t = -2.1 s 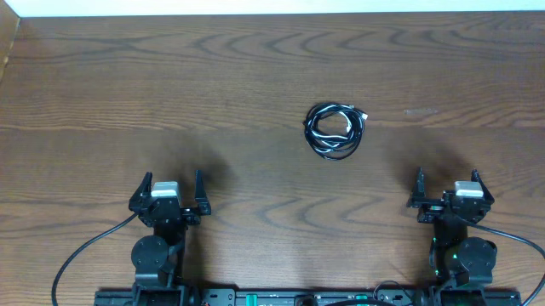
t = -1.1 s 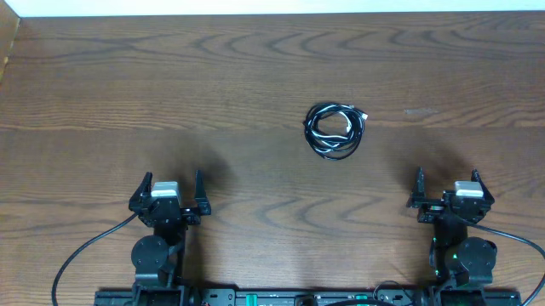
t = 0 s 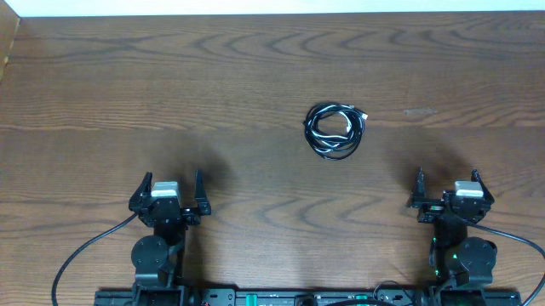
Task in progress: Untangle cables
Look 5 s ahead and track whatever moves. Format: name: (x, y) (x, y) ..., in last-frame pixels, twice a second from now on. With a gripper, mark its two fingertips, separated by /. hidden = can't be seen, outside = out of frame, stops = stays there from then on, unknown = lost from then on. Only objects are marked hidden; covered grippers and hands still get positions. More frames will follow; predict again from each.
robot's left gripper: (152, 174)/(198, 173) (152, 174)/(198, 173) (151, 173)/(197, 171) (142, 191)/(190, 187) (110, 234)/(169, 230) (105, 171)/(167, 163) (102, 158)/(165, 150) (102, 158)/(166, 152) (97, 167)/(162, 165) (130, 193)/(187, 196) (157, 178)/(209, 190)
robot's right gripper: (420, 169)/(471, 172) (421, 168)/(471, 172) (420, 169)/(471, 172) (420, 169)/(471, 172) (420, 168)/(471, 172) (420, 169)/(471, 172) (420, 169)/(471, 172) (414, 173)/(462, 175) (440, 200)/(496, 199) (454, 196)/(519, 194) (450, 147)/(486, 146)

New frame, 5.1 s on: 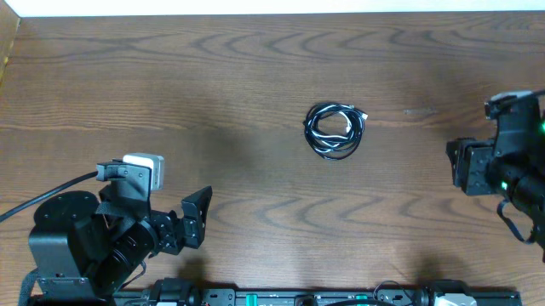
black cable: (335, 131) (335, 131) (335, 131) (335, 131) (335, 131) (335, 131) (335, 131) (336, 134) (336, 134) (332, 107) (331, 89)
white cable: (336, 128) (336, 128) (336, 128) (336, 128) (336, 128) (336, 128) (336, 128) (337, 131) (337, 132) (330, 105) (327, 85)
robot's left gripper: (159, 178)/(210, 190) (173, 154)/(217, 164) (225, 100)/(264, 115) (269, 89)/(307, 106) (279, 96)/(314, 104) (294, 108)/(326, 116) (294, 112)/(320, 119) (302, 124)/(322, 130) (312, 126)/(314, 127) (316, 88)/(319, 89) (303, 79)/(305, 79)
robot's right gripper: (448, 146)/(486, 144) (437, 144)/(498, 139) (437, 142)/(498, 135) (437, 141)/(497, 133) (425, 149)/(481, 143) (420, 154)/(474, 149) (420, 154)/(473, 150) (420, 155)/(473, 151) (420, 155)/(473, 151) (406, 154)/(454, 154) (372, 149)/(408, 142)

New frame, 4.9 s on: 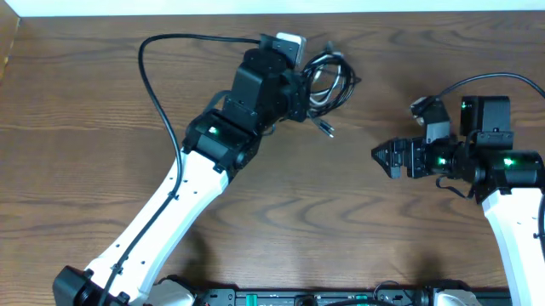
black cable: (329, 86) (340, 101) (344, 110) (343, 114) (342, 115) (343, 115) (345, 115) (347, 116) (330, 120) (326, 121) (324, 122)
white cable: (324, 82) (337, 96) (342, 105) (343, 110) (342, 110) (343, 110) (344, 109) (345, 107) (326, 118) (321, 118) (322, 115)
robot's left gripper: (303, 76)/(305, 76) (312, 86)/(314, 87) (323, 98)/(325, 99) (323, 100)/(325, 101) (323, 100)/(325, 101) (327, 105)/(330, 105) (336, 105)/(338, 105) (336, 105)/(338, 106) (317, 106)/(318, 106) stops
robot's right gripper: (374, 152)/(412, 146) (372, 132)/(405, 115) (371, 124)/(400, 107) (369, 123)/(393, 109) (363, 116)/(387, 99) (365, 102)/(393, 83) (354, 97)/(376, 80) (367, 93)/(367, 93) (383, 99)/(398, 94) (363, 94)/(393, 102) (356, 90)/(376, 104)

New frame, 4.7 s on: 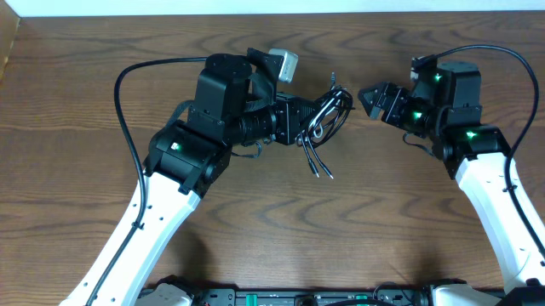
black cable: (325, 121) (324, 122) (322, 121) (314, 126) (314, 129) (322, 125) (340, 122) (352, 132) (351, 131) (349, 131) (345, 131)
white cable: (320, 118) (323, 113) (324, 110) (324, 113) (327, 120) (336, 120) (354, 121) (364, 133) (364, 133) (364, 133) (359, 135)
robot's left gripper: (316, 106)/(318, 107) (322, 107)/(323, 108) (328, 102)/(329, 103) (330, 99)/(331, 100) (331, 100)/(333, 101) (329, 98)/(330, 99) (267, 89)/(277, 90) (271, 95)/(282, 97) (271, 95)/(286, 97) stops
robot's right gripper: (361, 92)/(386, 104) (345, 92)/(363, 106) (340, 97)/(349, 108) (331, 108)/(351, 105) (334, 145)/(351, 131) (348, 136)/(348, 136) (380, 128)/(380, 128) (368, 121)/(373, 120) (355, 121)/(369, 118) (344, 114)/(357, 111) (342, 120)/(355, 116)

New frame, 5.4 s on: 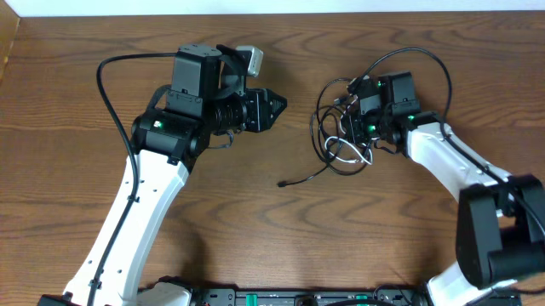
black cable: (340, 133) (339, 81) (359, 94) (359, 95) (359, 95) (358, 97) (355, 105) (350, 114) (311, 122) (312, 107) (308, 101)
white cable: (350, 139) (344, 90) (372, 109) (376, 110) (376, 110) (374, 110) (362, 109) (347, 109) (313, 119) (321, 93) (312, 88)
robot's left gripper: (270, 101)/(285, 103) (279, 108)/(294, 111) (337, 114)/(348, 123) (351, 113)/(361, 124) (356, 111)/(367, 122) (363, 118)/(364, 119) (335, 107)/(336, 108) (329, 103)/(330, 104) (328, 100)/(329, 101) (322, 68)/(323, 69) (314, 61)/(316, 61)
robot's right gripper: (343, 119)/(343, 119) (367, 48)/(367, 48) (380, 57)/(380, 57) (380, 60)/(380, 60) (377, 61)/(377, 61) (376, 63)/(376, 63) (409, 75)/(409, 75) (442, 84)/(454, 86) (377, 85)/(411, 83) (338, 119)/(356, 108) (323, 131)/(331, 112)

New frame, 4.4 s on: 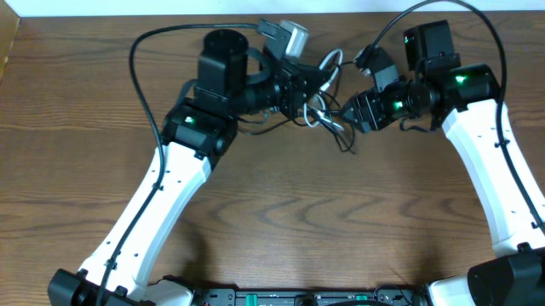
black cable: (313, 108) (309, 102) (304, 96) (300, 91) (300, 90) (299, 89) (297, 87) (297, 86) (293, 84) (286, 97) (291, 123)
white cable: (323, 94) (314, 89) (304, 84) (297, 80) (298, 79) (297, 77) (295, 76) (294, 73) (292, 71) (284, 90) (282, 123)
robot's left gripper: (327, 72)/(328, 73) (315, 62)/(316, 62) (312, 51)/(313, 51) (309, 46)/(310, 46) (309, 46)/(310, 46) (308, 44)/(309, 44) (304, 41)/(305, 41) (304, 42)/(305, 42) (281, 39)/(282, 39) (277, 47)/(278, 46) (272, 62)/(277, 62)
robot's right gripper: (341, 116)/(361, 105) (325, 133)/(335, 114) (295, 125)/(302, 100) (294, 107)/(294, 107) (289, 113)/(298, 98) (287, 109)/(296, 95) (287, 100)/(287, 100) (288, 103)/(288, 103) (308, 97)/(308, 97) (327, 91)/(327, 91) (376, 85)/(376, 85)

